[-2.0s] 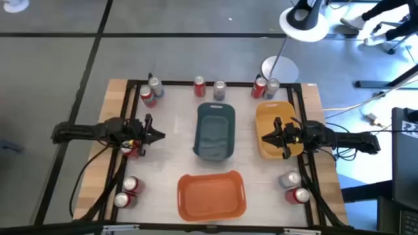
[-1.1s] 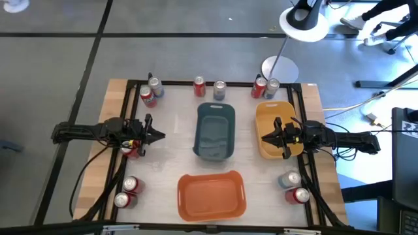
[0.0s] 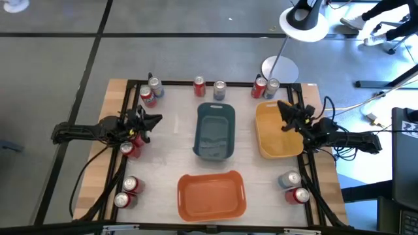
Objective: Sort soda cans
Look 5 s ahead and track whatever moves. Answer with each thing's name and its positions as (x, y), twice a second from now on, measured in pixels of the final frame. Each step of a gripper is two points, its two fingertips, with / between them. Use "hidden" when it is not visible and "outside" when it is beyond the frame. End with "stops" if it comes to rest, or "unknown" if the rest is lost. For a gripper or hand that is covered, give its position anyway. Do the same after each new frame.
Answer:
silver soda can: (271, 89) (271, 89) (271, 89) (271, 89) (271, 89) (271, 89) (271, 89) (271, 89) (272, 88) (275, 85) (280, 83)
robot's left gripper: (162, 116)/(162, 116) (158, 108)/(159, 109) stops
robot's right gripper: (278, 101)/(278, 100) (274, 80)/(275, 79) (274, 58)/(281, 54) (274, 68)/(286, 62) (273, 76)/(284, 69) (269, 84)/(278, 78) (268, 88)/(277, 82) (267, 89)/(276, 83) (268, 89)/(276, 84) (274, 83)/(283, 78) (281, 79)/(290, 74)

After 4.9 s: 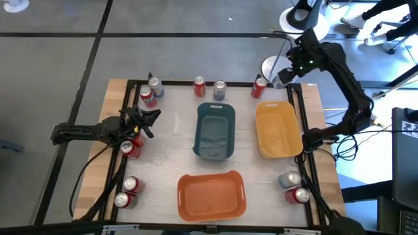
silver soda can: (281, 80) (275, 95) (271, 104) (266, 113) (264, 118) (264, 118) (264, 118) (264, 118) stops
robot's right gripper: (281, 78)/(291, 73) (275, 95)/(283, 89) (267, 113)/(276, 108) (262, 119)/(270, 113) (261, 119)/(273, 111) (253, 95)/(264, 88) (227, 80)/(238, 72) (217, 83)/(228, 76) (217, 84)/(227, 77) (213, 86)/(223, 80) (214, 84)/(224, 78)

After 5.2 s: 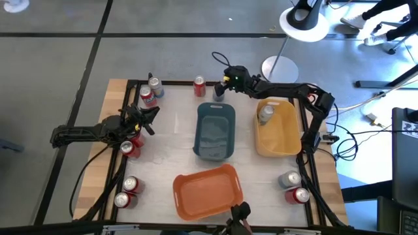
silver soda can: (219, 92) (219, 90) (220, 89) (220, 87) (244, 79) (268, 90) (282, 104) (282, 112) (279, 118) (278, 121) (279, 123)
robot's right gripper: (213, 81)/(224, 75) (212, 87)/(222, 81) (213, 88)/(222, 83) (215, 83)/(223, 77) (235, 72)/(244, 65) (272, 86)/(282, 82) (280, 98)/(291, 95) (275, 107)/(286, 105) (273, 113)/(283, 110) (271, 114)/(283, 111) (271, 101)/(284, 98)

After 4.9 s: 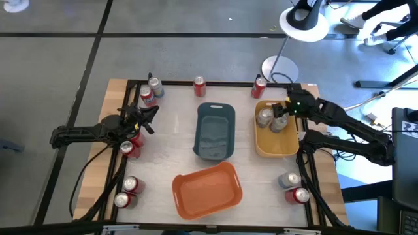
silver soda can: (156, 87) (156, 87) (156, 87) (156, 87) (156, 87) (156, 87) (156, 87) (156, 87) (156, 87) (157, 87) (160, 80)
robot's left gripper: (157, 106)/(158, 106) (148, 87)/(149, 88) (152, 72)/(161, 76) (149, 68)/(159, 72) (153, 71)/(162, 75) (153, 72)/(162, 76) (152, 72)/(161, 77) (146, 72)/(159, 76) (149, 79)/(162, 83) (152, 83)/(162, 87) (156, 74)/(165, 79)
robot's right gripper: (272, 105)/(285, 102) (257, 95)/(267, 90) (249, 102)/(259, 96) stops

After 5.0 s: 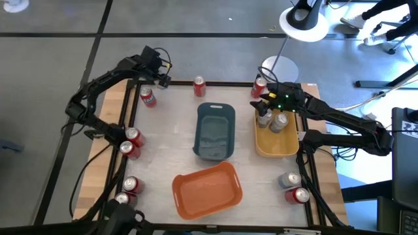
silver soda can: (160, 80) (182, 76) (201, 89) (213, 99) (225, 110) (237, 120) (232, 120) (223, 117) (221, 124) (221, 127) (216, 129)
dark teal plastic bin: (215, 131) (215, 131) (215, 131) (215, 131) (215, 131) (215, 131) (206, 130) (195, 129) (193, 129) stops
robot's left gripper: (156, 74)/(165, 79) (179, 71)/(185, 80) (197, 84)/(200, 95) (209, 92)/(211, 103) (223, 96)/(224, 107) (237, 112)/(236, 123) (231, 114)/(231, 124) (222, 110)/(223, 121) (220, 118)/(220, 129) (222, 120)/(220, 131) (220, 121)/(217, 133)
robot's right gripper: (250, 102)/(259, 96) (251, 101)/(256, 95) (248, 100)/(251, 94) (244, 107)/(246, 99) (245, 110)/(246, 102) (254, 114)/(256, 107) (254, 114)/(257, 106) (247, 114)/(251, 106) (240, 115)/(244, 107) stops

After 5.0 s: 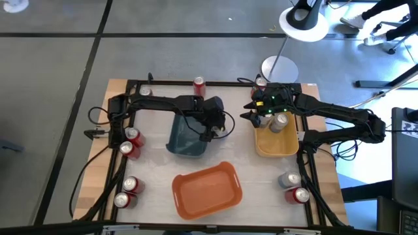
silver soda can: (216, 129) (214, 128) (214, 128) (214, 128) (214, 128) (214, 128) (214, 128) (214, 128) (218, 126) (248, 120) (263, 130)
robot's left gripper: (220, 121)/(217, 133) (218, 119)/(216, 131) (219, 118)/(216, 132) (210, 104)/(209, 119) (189, 103)/(189, 118) (185, 104)/(186, 118) (187, 102)/(189, 117) stops
robot's right gripper: (240, 115)/(244, 108) (240, 115)/(244, 108) (240, 115)/(244, 108) (230, 118)/(232, 109) (221, 118)/(224, 110) (217, 119)/(221, 107) (211, 130)/(216, 115) (209, 132)/(214, 118) (213, 126)/(217, 116) (242, 119)/(248, 110) (260, 128)/(266, 119)

